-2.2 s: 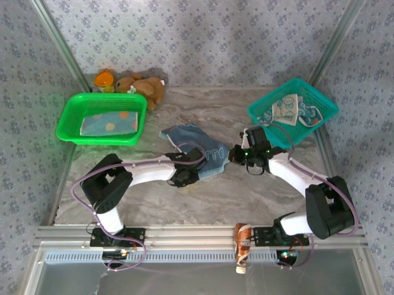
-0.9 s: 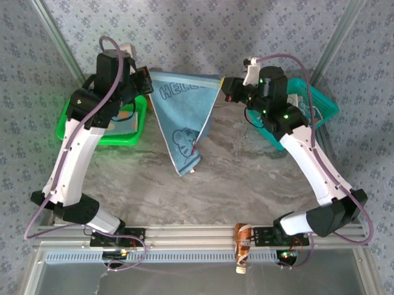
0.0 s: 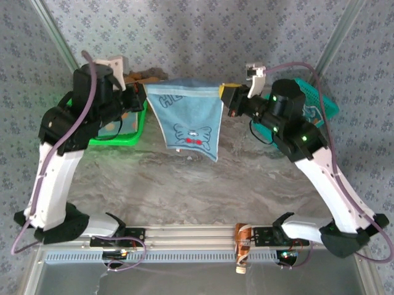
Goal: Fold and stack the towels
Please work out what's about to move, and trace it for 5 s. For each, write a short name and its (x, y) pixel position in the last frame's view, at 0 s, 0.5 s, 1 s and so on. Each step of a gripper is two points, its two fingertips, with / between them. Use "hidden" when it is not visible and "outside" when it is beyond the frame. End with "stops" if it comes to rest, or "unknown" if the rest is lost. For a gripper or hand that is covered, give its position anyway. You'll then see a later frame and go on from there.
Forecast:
blue HELLO tiger towel: (187, 114) (187, 144) (195, 139) (201, 145) (201, 149) (200, 150) (201, 151) (201, 153) (201, 155) stops
robot's left gripper: (142, 89)/(142, 89) (141, 101)/(141, 101) (161, 93)/(162, 93) (168, 125)/(168, 125) (173, 153)/(173, 153) (171, 161)/(172, 161) (172, 167)/(172, 167) (172, 172)/(172, 172) (172, 171)/(172, 171) (170, 166)/(170, 166) (166, 175)/(174, 172)
robot's right gripper: (221, 87)/(222, 87) (226, 101)/(227, 101) (228, 91)/(228, 91) (227, 116)/(227, 117) (227, 149)/(227, 149) (228, 159)/(228, 159) (228, 164)/(229, 164) (227, 171)/(228, 171) (227, 169)/(228, 169) (227, 168)/(228, 168) (224, 176)/(231, 176)

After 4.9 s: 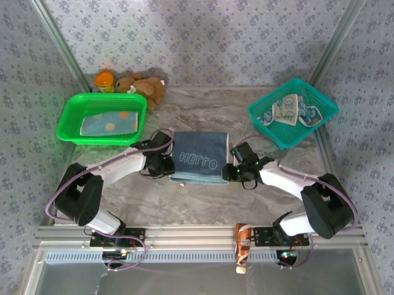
blue HELLO tiger towel: (200, 157) (200, 158) (199, 158) (198, 165) (198, 171) stops
robot's left gripper: (169, 174)/(171, 173) (168, 169)/(175, 168) (177, 171)/(178, 171) (174, 186)/(177, 186) (166, 157)/(172, 155) (164, 153)/(171, 152) (167, 151)/(173, 149) (167, 151)/(171, 150) (171, 148)/(171, 148) (168, 141)/(168, 141) (169, 160)/(169, 160)
robot's right gripper: (224, 175)/(230, 175) (226, 174)/(232, 174) (221, 173)/(222, 173) (222, 186)/(224, 186) (224, 158)/(229, 158) (224, 146)/(230, 147) (221, 143)/(227, 144) (223, 145)/(225, 145) (222, 143)/(223, 143) (228, 139)/(228, 139) (231, 158)/(231, 158)

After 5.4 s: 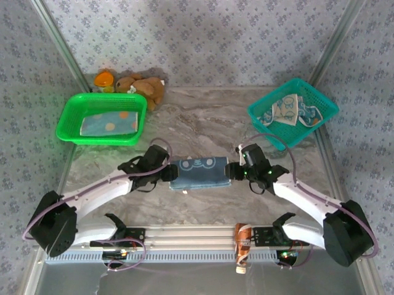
robot's left gripper: (165, 172)/(175, 171) (163, 178)/(172, 176) (166, 182)/(171, 181) (171, 181)/(171, 181) (176, 176)/(176, 176) (173, 191)/(173, 191) (166, 191)/(175, 187) (169, 185)/(179, 180) (171, 185)/(181, 181) (173, 184)/(173, 184) (167, 179)/(168, 179)
robot's right gripper: (227, 169)/(237, 168) (228, 172)/(235, 172) (226, 178)/(233, 178) (227, 174)/(228, 174) (234, 171)/(234, 171) (233, 178)/(234, 178) (229, 177)/(238, 177) (227, 175)/(236, 175) (227, 174)/(235, 174) (224, 173)/(238, 173) (223, 171)/(243, 170)

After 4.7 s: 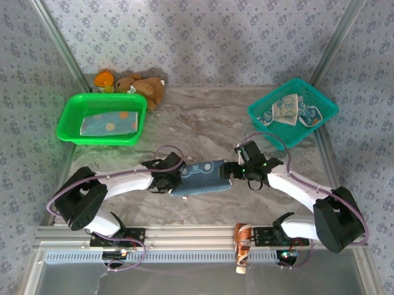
blue HELLO tiger towel: (199, 178) (188, 173) (164, 157) (139, 139) (125, 121) (122, 111) (127, 112) (120, 116) (113, 121) stops
robot's left gripper: (174, 183)/(174, 183) (164, 170)/(164, 169) (149, 144)/(149, 144) (129, 120)/(129, 120) (104, 95)/(104, 95) (115, 94)/(116, 94) (122, 97)/(122, 97) (108, 100)/(108, 100) (88, 109)/(99, 106) (81, 106)/(101, 98) (112, 120)/(132, 111)
robot's right gripper: (223, 172)/(242, 172) (223, 167)/(243, 167) (222, 158)/(242, 158) (221, 154)/(242, 155) (221, 155)/(242, 156) (223, 155)/(244, 157) (224, 155)/(245, 157) (224, 155)/(244, 157) (224, 156)/(244, 158) (225, 155)/(245, 158) (238, 133)/(258, 139)

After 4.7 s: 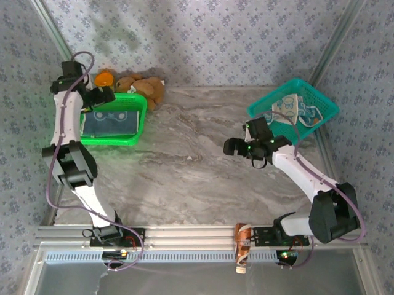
teal and cream rabbit towel: (291, 112) (291, 112) (291, 112) (290, 113) (289, 114) (281, 103) (249, 93) (211, 115) (185, 150) stops
robot's left gripper: (89, 107)/(110, 99) (126, 130)/(146, 122) (143, 140)/(164, 134) (141, 135)/(162, 128) (139, 135)/(160, 127) (140, 138)/(160, 129) (139, 137)/(159, 128) (137, 142)/(157, 133) (137, 157)/(157, 148) (145, 180)/(165, 173) (163, 190)/(173, 187)
robot's right gripper: (227, 149)/(247, 153) (251, 122)/(271, 130) (278, 111)/(293, 121) (273, 110)/(284, 118) (275, 117)/(275, 117) (288, 82)/(288, 82) (259, 54)/(259, 54) (204, 92)/(205, 92) (190, 151)/(191, 151) (186, 162)/(196, 162) (211, 165)/(220, 166)

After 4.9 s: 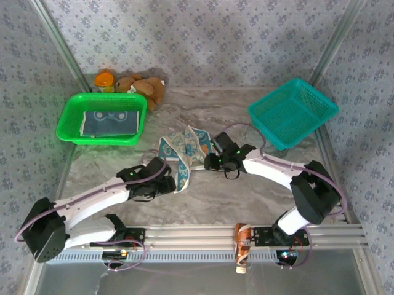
teal and cream rabbit towel: (185, 152) (185, 152) (185, 152) (186, 152) (186, 152) (185, 152) (185, 152) (187, 150) (189, 145) (193, 132) (193, 117)
robot's left gripper: (158, 190)/(171, 186) (173, 188)/(183, 189) (176, 189)/(184, 193) (178, 190)/(179, 190) (171, 182)/(171, 182) (170, 183)/(170, 183) (170, 183)/(171, 183) (162, 173)/(162, 173) (163, 154)/(163, 154) (160, 109)/(160, 109) (151, 79)/(151, 79)
robot's right gripper: (208, 165)/(216, 165) (212, 165)/(221, 166) (212, 166)/(221, 167) (213, 165)/(222, 167) (209, 164)/(217, 166) (209, 165)/(214, 167) (209, 167)/(210, 167) (213, 156)/(213, 156) (221, 138)/(222, 138) (222, 102)/(223, 102) (229, 66)/(230, 66)

